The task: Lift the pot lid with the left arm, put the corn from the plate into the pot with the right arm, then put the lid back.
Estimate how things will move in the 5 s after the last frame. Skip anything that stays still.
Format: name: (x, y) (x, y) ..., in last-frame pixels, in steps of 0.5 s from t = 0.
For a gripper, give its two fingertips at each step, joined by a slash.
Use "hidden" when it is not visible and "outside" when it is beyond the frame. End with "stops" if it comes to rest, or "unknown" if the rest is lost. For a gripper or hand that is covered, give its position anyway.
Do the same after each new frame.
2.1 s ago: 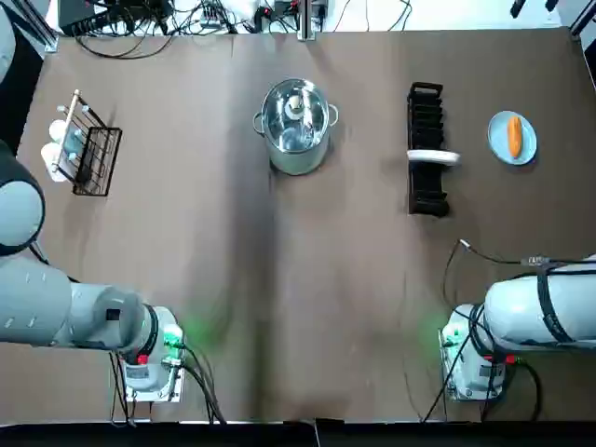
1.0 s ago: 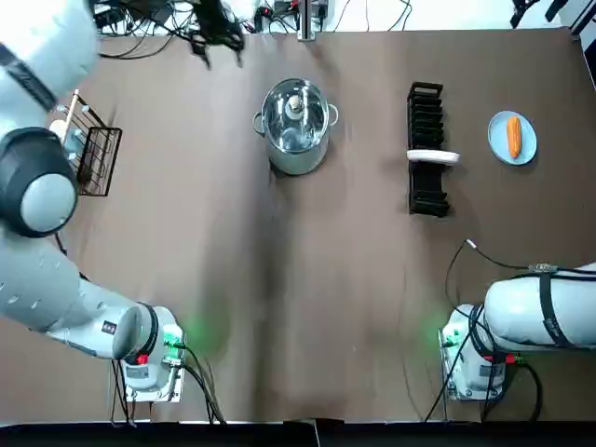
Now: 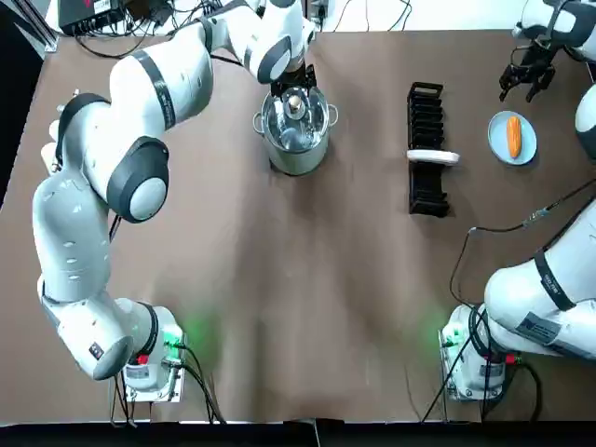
glass pot lid: (295, 115) (295, 115) (295, 115) (296, 115) (280, 98) (250, 78) (204, 80) (179, 83) stops
orange corn cob: (514, 136) (514, 136) (514, 136) (513, 137) (512, 136) (509, 132) (493, 111) (446, 88) (378, 99) (325, 109) (300, 118)
left gripper: (279, 105)/(310, 99) (280, 107)/(311, 100) (283, 109)/(311, 102) (287, 106)/(306, 102) (271, 86)/(287, 82) (240, 64)/(256, 60) (195, 68)/(210, 66) (170, 71)/(185, 70) stops
right gripper: (501, 101)/(528, 102) (504, 118)/(530, 121) (503, 134)/(526, 138) (503, 135)/(522, 138) (503, 132)/(520, 133) (501, 125)/(516, 125) (483, 102)/(497, 101) (437, 79)/(451, 76) (370, 87)/(385, 85) (319, 96)/(333, 96) (294, 106)/(309, 107)

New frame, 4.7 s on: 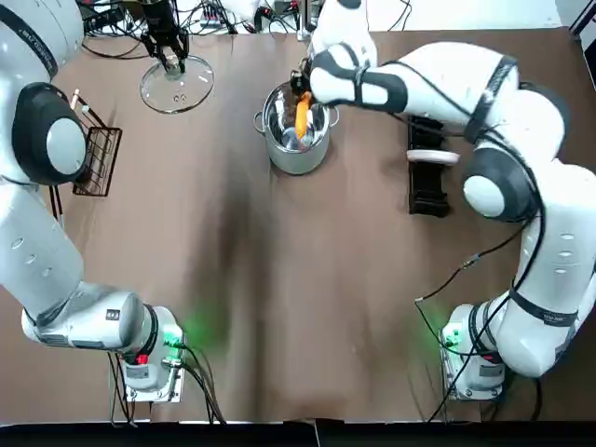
glass pot lid: (177, 85) (178, 83) (179, 81) (182, 81) (196, 84) (231, 85) (259, 93) (277, 104) (288, 111) (295, 113) (297, 115)
orange corn cob: (303, 115) (298, 122) (294, 129) stops
left gripper: (167, 73)/(183, 72) (168, 71)/(184, 70) (169, 69)/(185, 68) (172, 70)/(188, 69) (186, 72)/(202, 70) (222, 73)/(238, 70) (249, 80)/(265, 77) (267, 91)/(283, 87) (278, 98)/(294, 95) (285, 102)/(301, 99) (287, 104)/(303, 102)
right gripper: (297, 101)/(311, 102) (292, 110)/(307, 111) (287, 119)/(302, 121) (281, 125)/(303, 128) (284, 108)/(313, 112) (315, 76)/(344, 81) (398, 38)/(427, 39) outside outside (500, 22)/(536, 24) (501, 19)/(537, 22)

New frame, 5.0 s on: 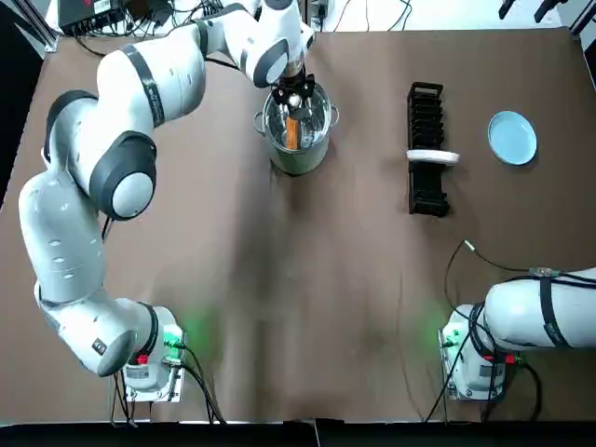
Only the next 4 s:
left gripper: (287, 104)/(303, 102) (286, 104)/(302, 102) (286, 104)/(302, 102) (270, 91)/(289, 89) (243, 70)/(268, 69) (216, 48)/(246, 48) (188, 41)/(220, 43) (159, 38)/(192, 42) (130, 35)/(164, 41)
right gripper: (501, 19)/(537, 22) (500, 18)/(536, 22) (499, 17)/(534, 22) (498, 20)/(534, 24) (499, 25)/(534, 28) (499, 30)/(534, 32) (503, 26)/(539, 27) (508, 19)/(544, 20) (512, 13)/(548, 13)

